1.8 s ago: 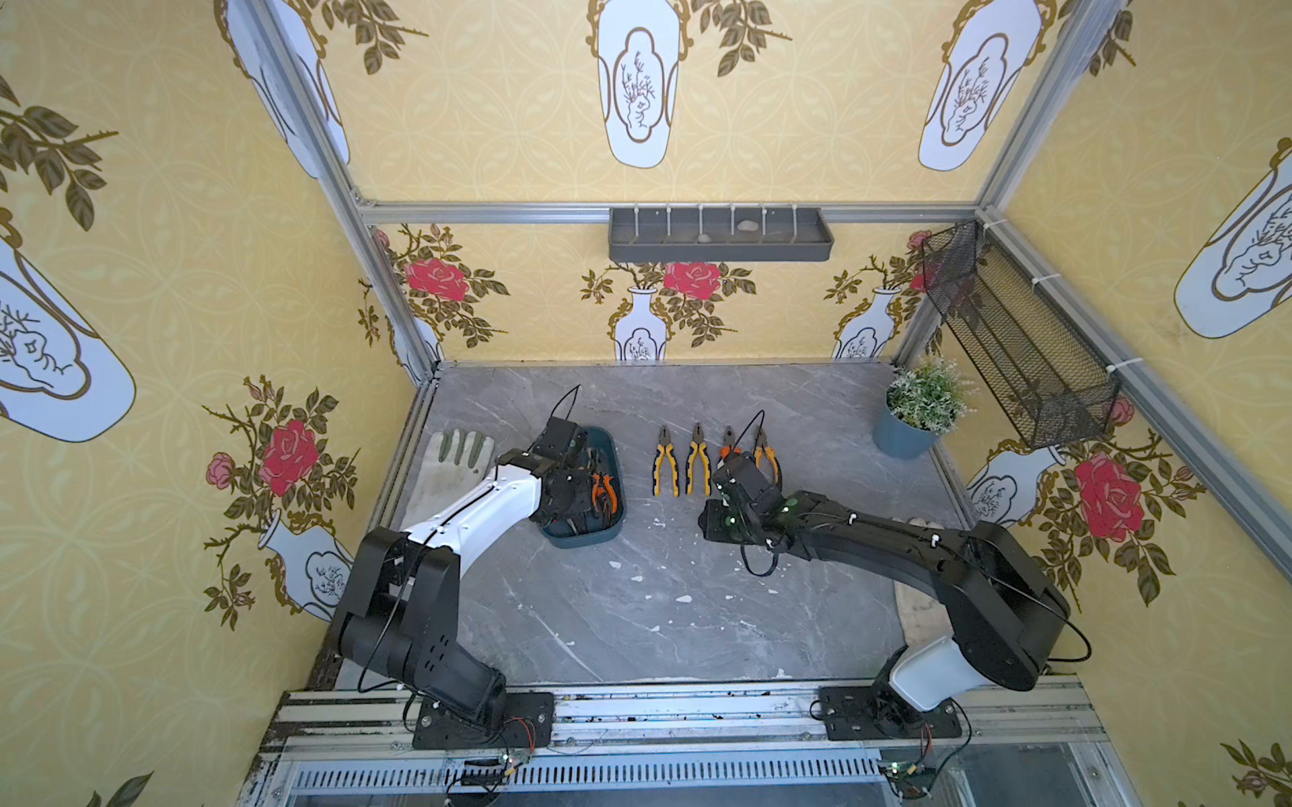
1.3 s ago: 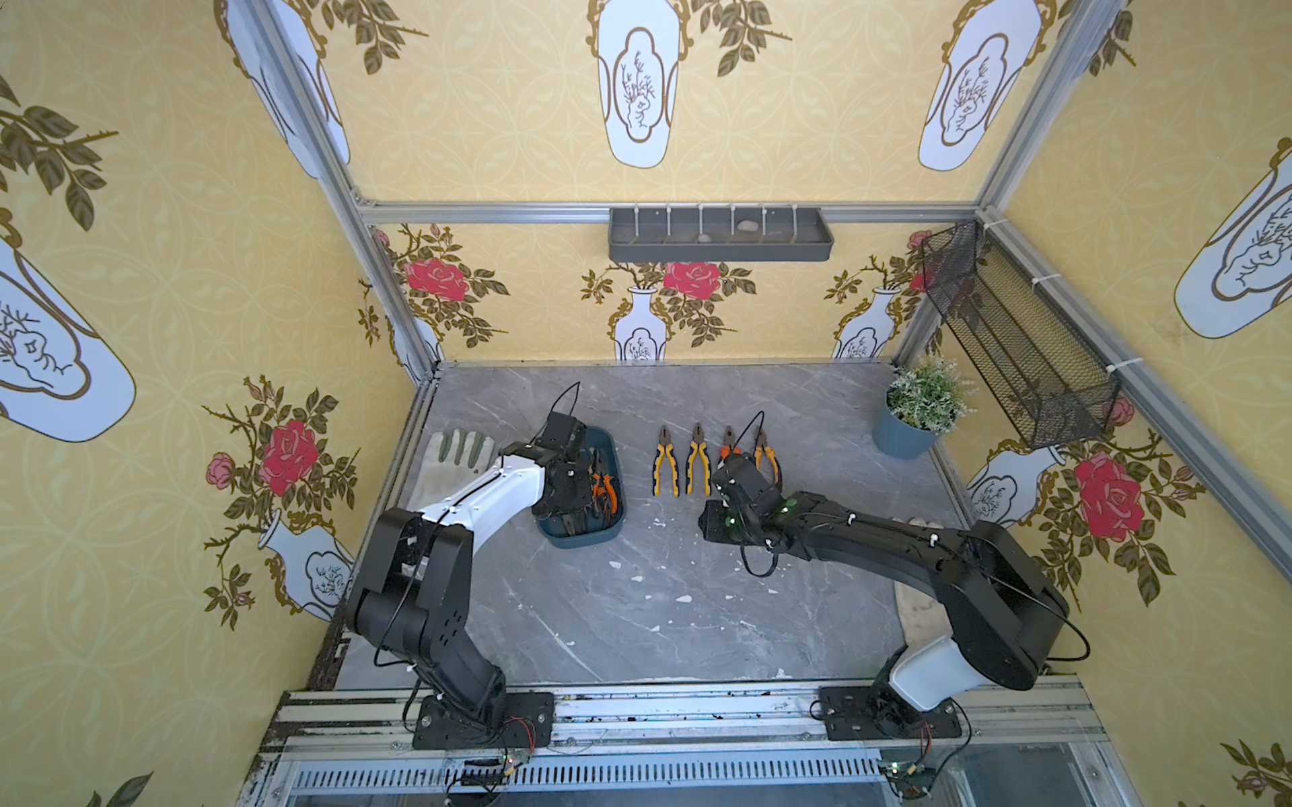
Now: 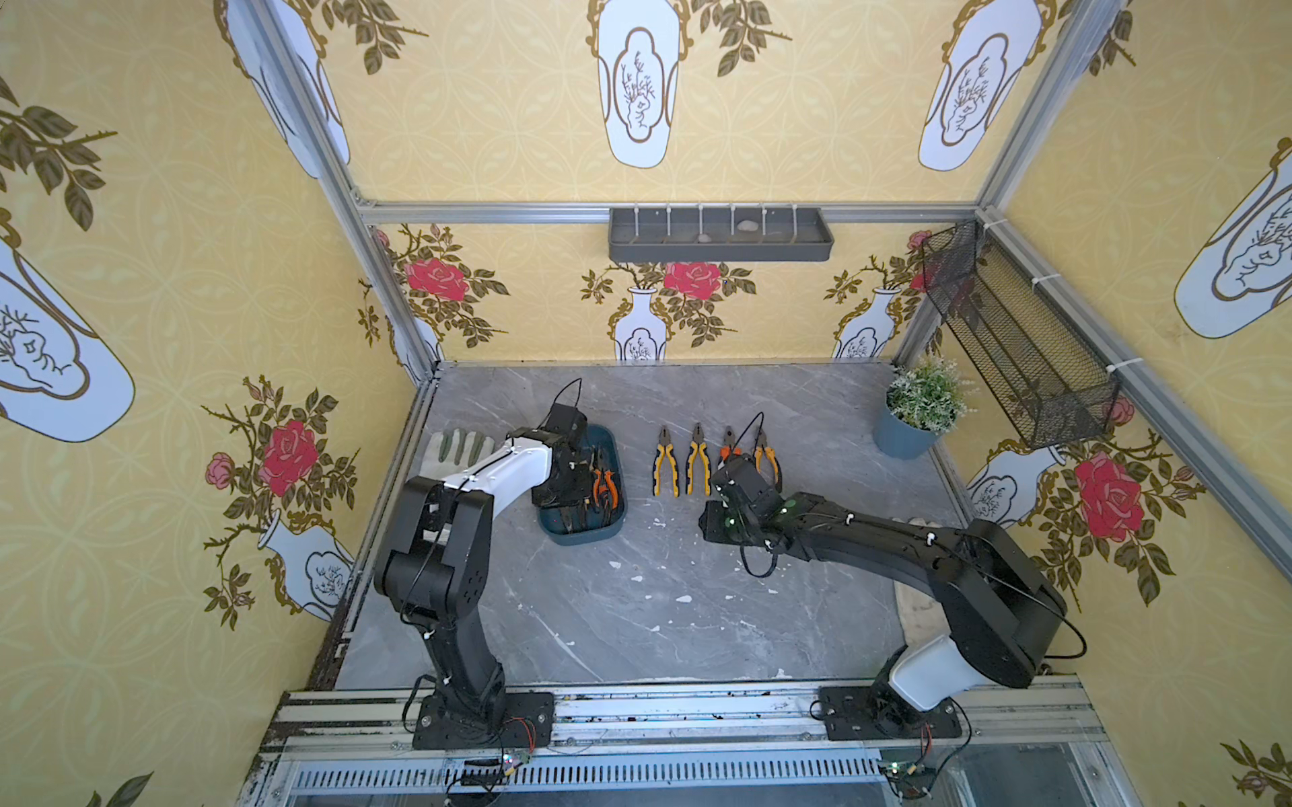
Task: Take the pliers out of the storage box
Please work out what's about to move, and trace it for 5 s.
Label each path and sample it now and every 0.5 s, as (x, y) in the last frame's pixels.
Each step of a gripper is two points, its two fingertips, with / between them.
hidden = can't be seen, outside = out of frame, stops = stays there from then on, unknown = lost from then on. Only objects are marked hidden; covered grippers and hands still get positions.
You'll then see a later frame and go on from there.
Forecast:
yellow and black long-nose pliers: hidden hidden (613, 481) (640, 499) (651, 505) (654, 503) (652, 499) (662, 498) (714, 515) (793, 554) (798, 564)
robot's left gripper: (568, 500)/(573, 500) (570, 496)/(576, 496) (590, 503)/(596, 505) (622, 514)/(628, 517) (620, 506)/(626, 509) (621, 505)/(628, 507) (620, 506)/(626, 509) (609, 493)/(645, 509) (603, 501)/(660, 521) (579, 525)/(634, 529) (582, 530)/(635, 534)
robot's right gripper: (700, 523)/(715, 524) (698, 495)/(717, 497) (677, 459)/(708, 464) (642, 441)/(670, 454) (650, 454)/(674, 467) (640, 462)/(659, 471) (645, 466)/(650, 468) (640, 470)/(649, 474) (719, 473)/(729, 474) (788, 518)/(798, 519) (789, 530)/(799, 530)

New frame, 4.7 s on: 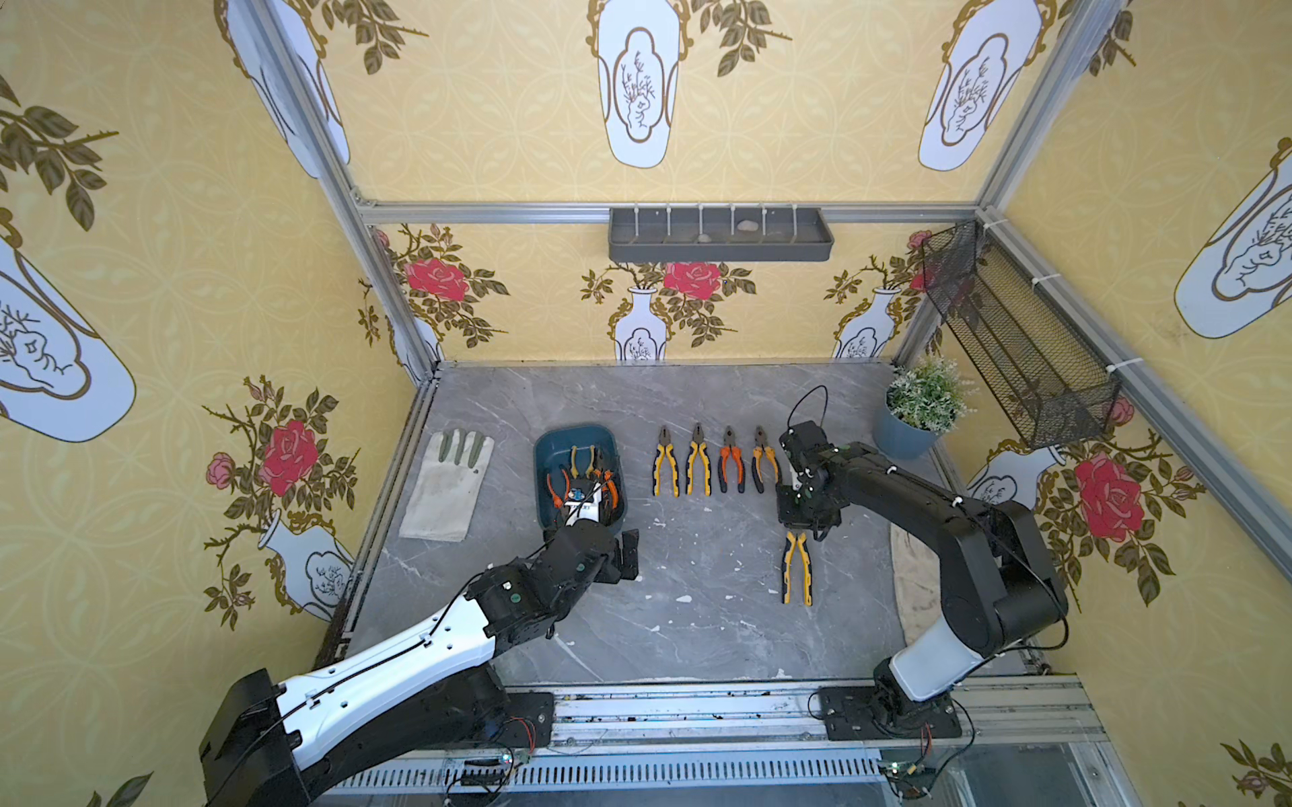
robot's left gripper: (583, 529)/(637, 533) (581, 532)/(634, 536) (579, 536)/(632, 538) (578, 535)/(631, 538) (578, 536)/(631, 538) (577, 536)/(630, 539) (575, 537)/(629, 539) (570, 536)/(624, 537) (544, 500)/(597, 488) (544, 491)/(594, 480) (555, 492)/(600, 484)
robot's right gripper: (789, 523)/(799, 524) (788, 531)/(798, 532) (775, 528)/(784, 529) (771, 527)/(780, 527) (771, 527)/(782, 527) (770, 527)/(783, 528) (769, 477)/(795, 478) (740, 493)/(765, 487) (724, 522)/(749, 515) stops

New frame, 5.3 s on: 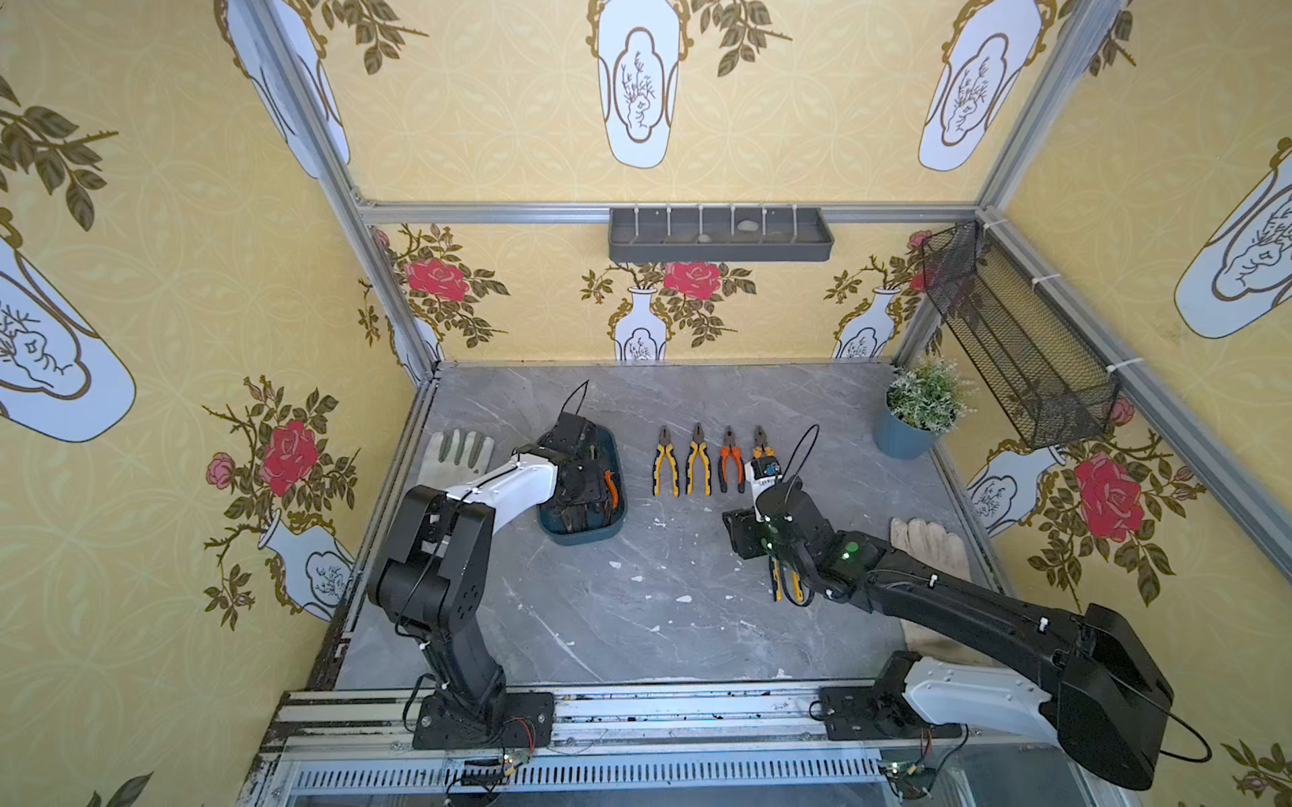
orange long-nose pliers: (602, 486) hidden hidden (606, 486) (608, 486) (604, 486) (598, 480) (616, 478) (629, 476) (629, 475) (621, 469)
robot's left gripper: (562, 496)/(597, 490) (579, 499)/(598, 498) (584, 502)/(590, 502) (582, 491)/(588, 491) (577, 496)/(583, 496) (572, 500)/(578, 500) (565, 499)/(572, 499) (574, 485)/(581, 485) (592, 487)/(599, 488) stops
robot's right gripper: (724, 516)/(751, 511) (731, 515)/(757, 511) (732, 515)/(757, 512) (731, 516)/(757, 513) (731, 516)/(757, 513) (721, 511)/(747, 508) (725, 517)/(753, 513) (701, 459)/(730, 459) (625, 440)/(657, 441) (612, 436)/(642, 438) (612, 445)/(627, 448)

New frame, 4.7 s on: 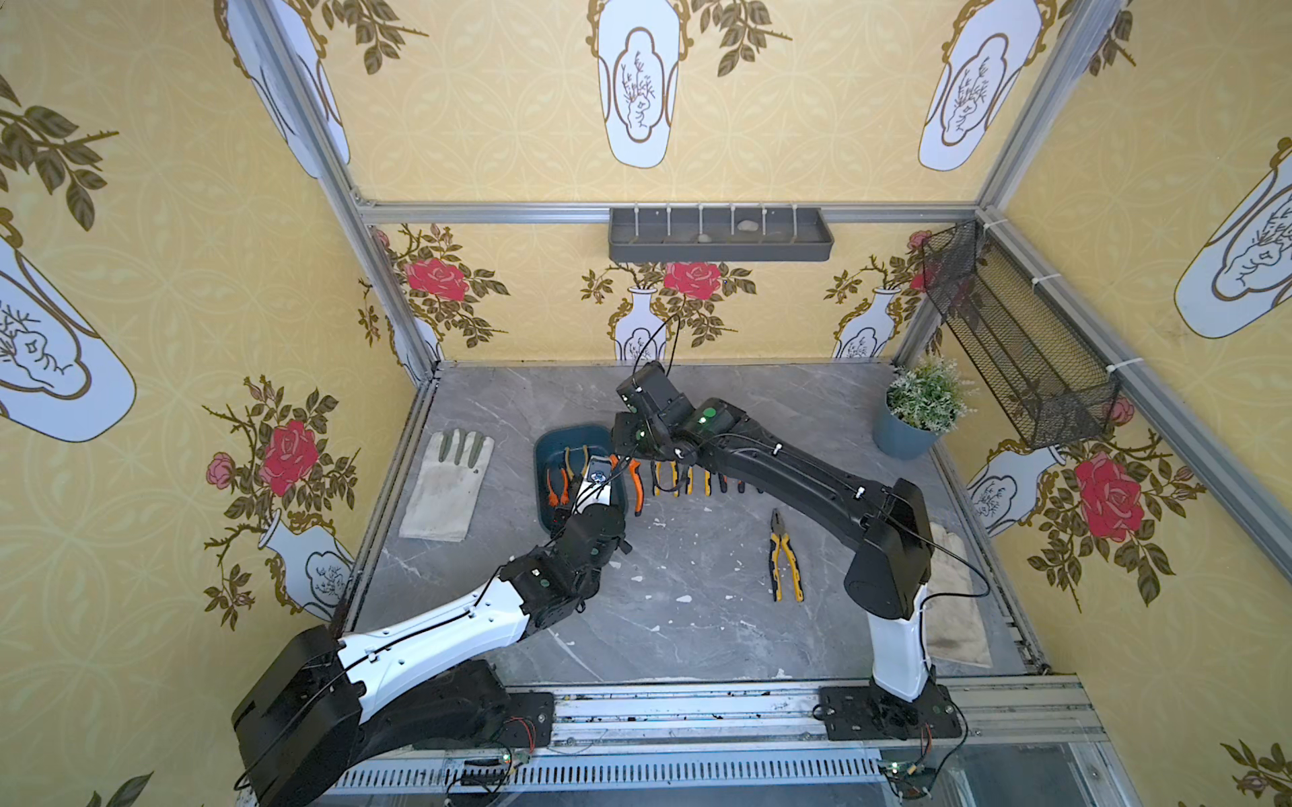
orange long-nose pliers: (628, 474) (616, 466) (632, 474) (674, 505) (716, 536) (739, 549) stops
robot's left gripper: (592, 487)/(599, 488) (591, 485)/(597, 486) (570, 481)/(616, 488) (573, 503)/(618, 510) (576, 511)/(620, 517) stops
robot's right gripper: (611, 435)/(635, 438) (612, 440)/(617, 442) (628, 441)/(635, 442) (703, 519)/(711, 518) (727, 524)/(734, 525) (734, 524)/(741, 525) stops

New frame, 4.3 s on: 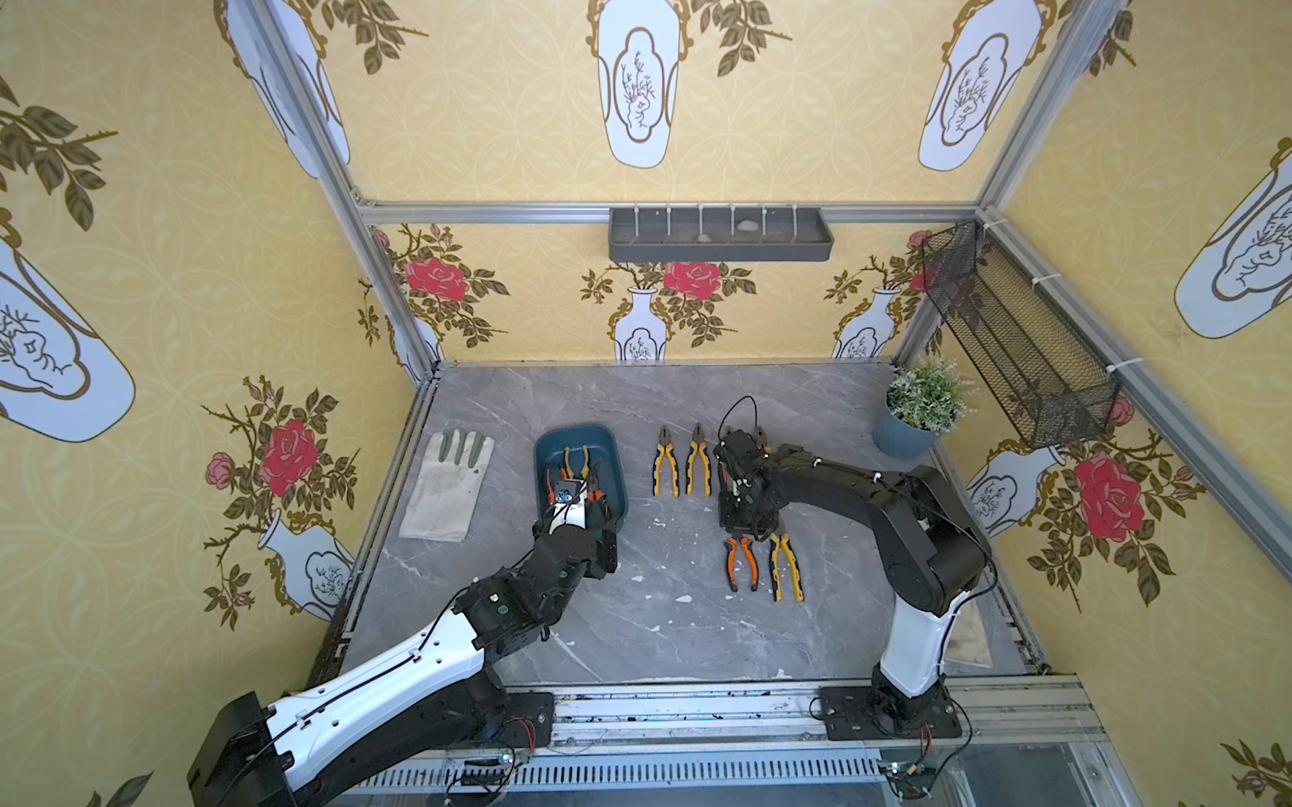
robot's left gripper: (570, 517)/(614, 522) (569, 517)/(614, 523) (570, 517)/(614, 522) (558, 503)/(594, 500) (561, 492)/(591, 488) (571, 510)/(593, 507) (581, 516)/(607, 513) (593, 510)/(598, 510) (572, 528)/(577, 527) (566, 508)/(572, 507) (580, 498)/(588, 500)
robot's right gripper: (730, 531)/(742, 532) (732, 531)/(741, 531) (729, 520)/(749, 521) (746, 485)/(769, 485) (745, 501)/(768, 502) (748, 506)/(771, 507) (746, 510)/(768, 512) (750, 514)/(772, 516) (750, 514)/(772, 517) (741, 516)/(763, 518) (704, 481)/(728, 484)

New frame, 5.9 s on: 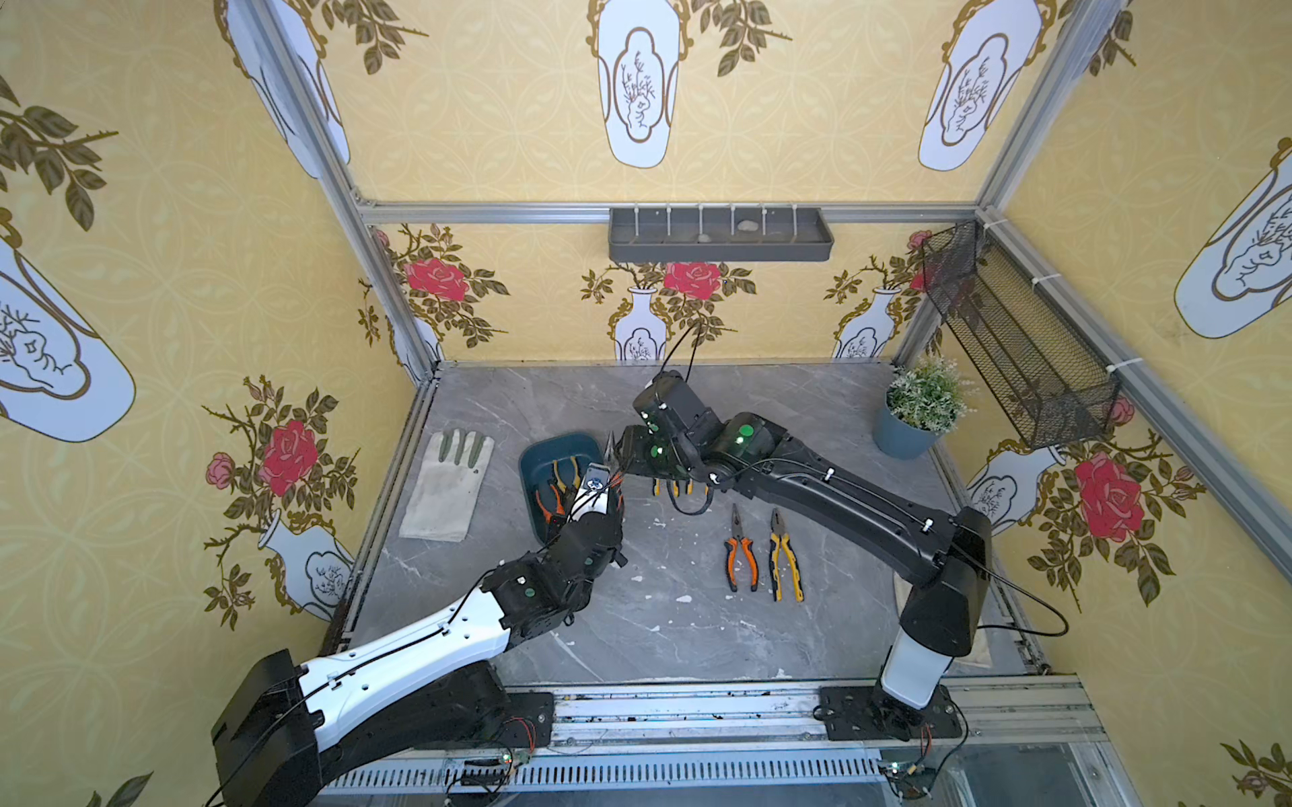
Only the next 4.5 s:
grey and orange pliers: (612, 476) (612, 480) (612, 483) (612, 486) (612, 487) (610, 492) (621, 499) (665, 531) (699, 570) (701, 565)
robot's left gripper: (591, 497)/(598, 499) (590, 500)/(597, 502) (589, 502)/(597, 503) (589, 503)/(597, 505) (589, 504)/(597, 505) (586, 508)/(593, 510) (563, 501)/(609, 510) (560, 510)/(613, 518) (568, 522)/(622, 528) (564, 529)/(619, 534)
robot's right gripper: (616, 449)/(641, 453) (612, 421)/(636, 427) (597, 445)/(621, 450) (598, 461)/(616, 464) (598, 460)/(610, 462) (601, 466)/(605, 467) (603, 469)/(611, 471) (675, 508)/(683, 509) (694, 534)/(701, 535) (699, 531)/(706, 532)

